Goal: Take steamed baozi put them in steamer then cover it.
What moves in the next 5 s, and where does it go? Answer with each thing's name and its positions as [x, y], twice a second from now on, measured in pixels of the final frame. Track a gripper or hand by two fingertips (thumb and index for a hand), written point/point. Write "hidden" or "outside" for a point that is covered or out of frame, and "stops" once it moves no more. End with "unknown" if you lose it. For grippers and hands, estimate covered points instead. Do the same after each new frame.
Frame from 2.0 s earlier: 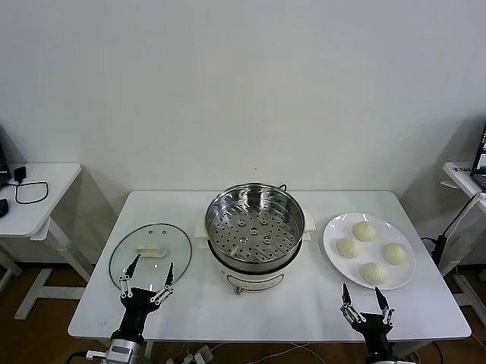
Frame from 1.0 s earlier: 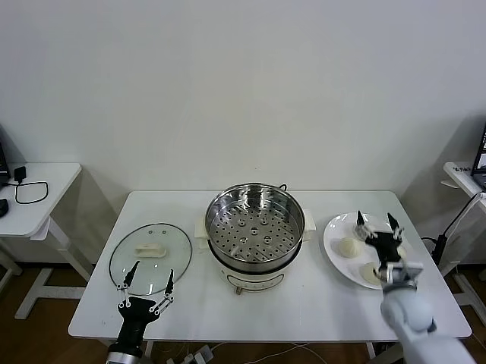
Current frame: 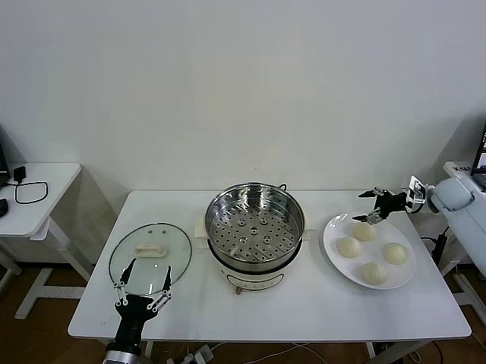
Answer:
white baozi: [364, 231] [364, 231] [364, 231] [363, 230] [361, 217] [321, 177] [273, 192] [254, 208] [250, 212] stops
robot's left gripper: [133, 259]/[170, 266] [133, 260]/[170, 267] [134, 261]/[170, 268] [133, 260]/[170, 267] [133, 257]/[170, 264] [133, 255]/[170, 261] [130, 254]/[168, 260] [128, 254]/[165, 259] [125, 253]/[163, 258] [129, 251]/[167, 256] [132, 252]/[170, 258]
robot's right gripper: [365, 202]/[362, 225] [370, 214]/[374, 237] [367, 217]/[373, 240] [364, 220]/[369, 238] [358, 204]/[365, 220] [302, 170]/[318, 184] [259, 194]/[279, 200] [244, 209]/[265, 212] [241, 206]/[268, 212] [308, 176]/[329, 198] [370, 218]/[383, 243]

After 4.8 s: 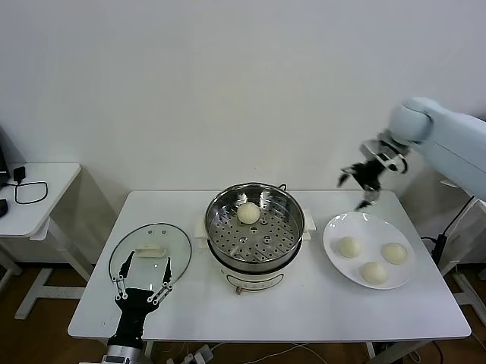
white baozi: [349, 247] [349, 247] [348, 247] [345, 242] [335, 221] [325, 199] [287, 212] [248, 225] [232, 232] stops
robot's right gripper: [356, 199]/[371, 223] [370, 227]/[378, 252] [353, 231]/[358, 254] [348, 238]/[352, 256] [349, 221]/[354, 238] [311, 192]/[320, 210] [258, 204]/[267, 221] [230, 220]/[237, 236] [223, 221]/[233, 243] [255, 205]/[268, 228] [348, 212]/[362, 236]

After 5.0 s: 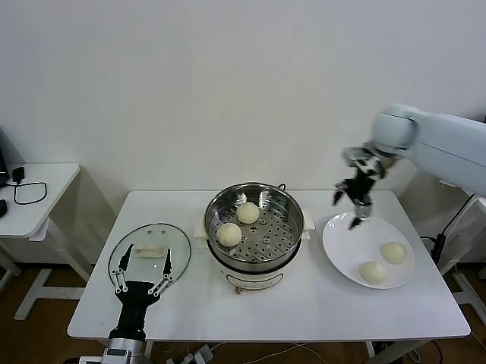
white baozi: [374, 273] [374, 273] [374, 273] [353, 245] [332, 216] [293, 213] [268, 233] [264, 246] stops
robot's right gripper: [348, 212]/[362, 236] [371, 243]/[384, 268] [373, 258]/[386, 283] [373, 262]/[383, 280] [339, 211]/[353, 228] [271, 205]/[294, 214] [256, 238]/[281, 238] [254, 250]/[279, 245] [248, 239]/[277, 235] [297, 182]/[324, 197] [387, 196]/[402, 221]

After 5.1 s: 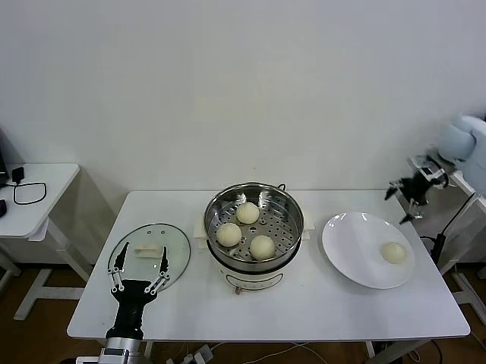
white baozi: [394, 253] [394, 253] [394, 253] [388, 241] [378, 222] [343, 212] [292, 208] [278, 214] [277, 220] [277, 223] [277, 224]
robot's right gripper: [395, 205]/[408, 229] [403, 231]/[413, 255] [395, 240]/[403, 264] [395, 243]/[402, 262] [388, 223]/[395, 240] [326, 186]/[336, 203] [283, 196]/[293, 213] [275, 207]/[286, 223] [274, 212]/[285, 229] [273, 214]/[287, 233] [274, 209]/[289, 229]

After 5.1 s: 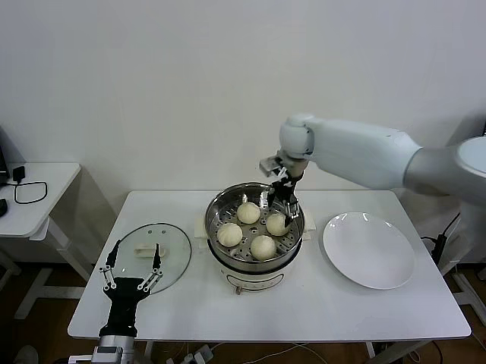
glass lid with white handle: [150, 259] [150, 259] [150, 259] [150, 259] [150, 259] [150, 259] [150, 259] [150, 259] [150, 259] [146, 238] [141, 217]
human hand: outside outside outside outside outside [2, 199]/[15, 192] [0, 199]/[11, 193] [0, 199]/[10, 193] [0, 199]/[9, 193] [0, 200]/[7, 194] [0, 201]/[4, 195]
robot's left gripper: [117, 241]/[157, 244] [117, 234]/[157, 239] [112, 221]/[150, 230] [113, 219]/[144, 231] [127, 236]/[143, 253] [143, 244]/[152, 261] [149, 235]/[156, 252] [148, 228]/[154, 245] [148, 228]/[152, 241] [142, 229]/[143, 232] [125, 200]/[126, 203]
robot's right gripper: [273, 205]/[289, 226] [259, 162]/[264, 191] [302, 109]/[277, 131] [361, 149]/[330, 153] [385, 195]/[354, 192] [389, 210]/[358, 205] [386, 215]/[356, 211] [386, 217]/[355, 213] [388, 216]/[358, 212] stops

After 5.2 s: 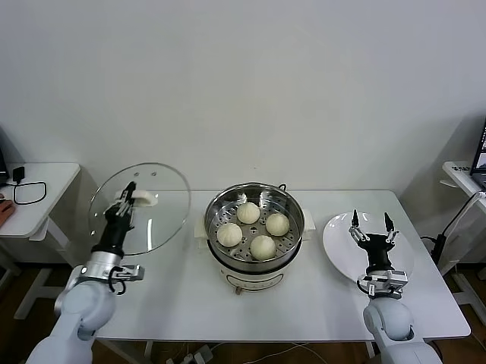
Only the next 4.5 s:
glass lid with white handle: [140, 209] [210, 208] [243, 213] [254, 216] [255, 219] stops
robot's left gripper: [131, 182]/[133, 185] [197, 175]/[199, 178] [238, 180]/[239, 184] [252, 184]/[253, 187] [256, 186]/[256, 189] [255, 189]/[255, 192] [255, 190]/[255, 193] [253, 188]/[253, 200] [245, 190]/[250, 213] [184, 175]/[210, 195]
robot's right gripper: [388, 214]/[357, 211] [386, 215]/[356, 211] [383, 217]/[353, 213] [382, 219]/[352, 216] [382, 221]/[352, 217] [382, 221]/[352, 218] [381, 220]/[351, 217] [379, 220]/[349, 217] [378, 217]/[349, 214] [369, 226]/[340, 224]

